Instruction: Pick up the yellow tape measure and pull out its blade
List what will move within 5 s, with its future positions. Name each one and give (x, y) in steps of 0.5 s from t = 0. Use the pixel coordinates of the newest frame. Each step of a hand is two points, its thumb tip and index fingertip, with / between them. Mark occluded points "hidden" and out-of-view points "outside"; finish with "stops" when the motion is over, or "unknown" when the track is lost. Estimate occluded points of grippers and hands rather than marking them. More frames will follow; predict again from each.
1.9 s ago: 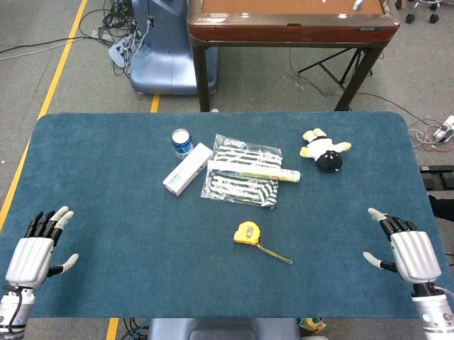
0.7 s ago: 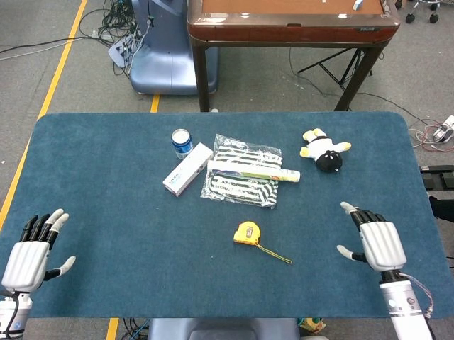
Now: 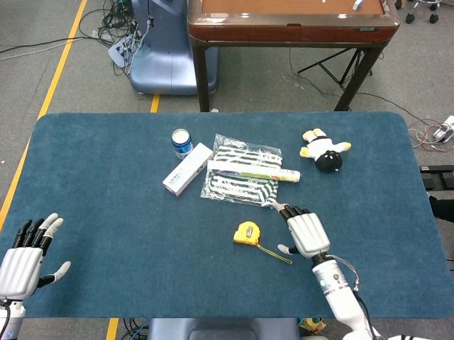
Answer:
yellow tape measure: (248, 234) (248, 234) (248, 233) (249, 228) (250, 227) (250, 227) (250, 227) (250, 227) (250, 227) (244, 223) (228, 210)
left hand: (70, 263)/(62, 220) (70, 265)/(62, 222) (66, 267)/(58, 223) (64, 268)/(56, 224) (65, 268)/(57, 225) (68, 268)/(60, 225) (68, 268)/(60, 225) (69, 268)/(62, 225) (70, 268)/(62, 225) (75, 259)/(70, 215) (104, 234)/(100, 189)
right hand: (279, 246)/(272, 203) (257, 246)/(249, 205) (248, 246)/(239, 206) (249, 240)/(242, 201) (254, 242)/(245, 203) (253, 240)/(246, 207) (250, 240)/(242, 208) (250, 239)/(243, 211) (250, 238)/(244, 211) (245, 235)/(239, 208) (228, 222)/(224, 196)

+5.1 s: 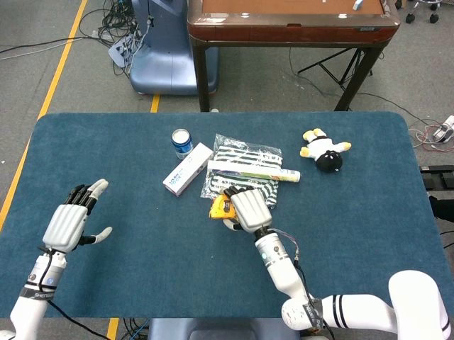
yellow tape measure: (224, 208) (202, 205) (186, 205) (183, 203) (179, 203) (177, 205) (177, 205) (178, 205) (180, 205) (183, 205) (185, 205)
left hand: (111, 228)/(107, 183) (135, 216)/(125, 170) (150, 212)/(138, 167) (160, 215)/(148, 170) (171, 217)/(159, 172) (175, 217)/(162, 171) (172, 216)/(157, 171) (170, 215)/(157, 171) (168, 214)/(153, 170) (163, 213)/(149, 170) (159, 211)/(149, 177)
right hand: (224, 220)/(221, 193) (202, 218)/(201, 189) (186, 217)/(186, 188) (183, 216)/(183, 187) (179, 215)/(180, 187) (177, 217)/(177, 189) (177, 218)/(177, 190) (177, 217)/(179, 188) (180, 217)/(181, 188) (183, 217)/(184, 188) (185, 217)/(186, 188)

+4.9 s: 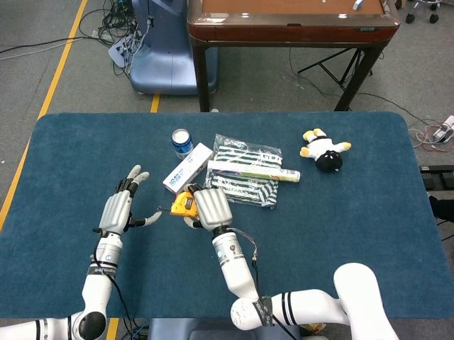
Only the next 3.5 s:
yellow tape measure: (185, 205) (186, 204) (188, 203) (189, 203) (197, 204) (215, 208) (236, 211) (253, 214)
left hand: (160, 212)/(148, 174) (154, 205)/(153, 188) (150, 204)/(151, 196) (147, 203)/(148, 200) (142, 203)/(142, 199) (129, 205)/(130, 200) (121, 206)/(121, 202) (113, 208)/(113, 204)
right hand: (184, 217)/(186, 188) (186, 216)/(187, 188) (188, 215)/(189, 186) (189, 215)/(190, 186) (197, 217)/(198, 188) (216, 220)/(216, 192) (236, 224)/(236, 195) (253, 227)/(253, 199)

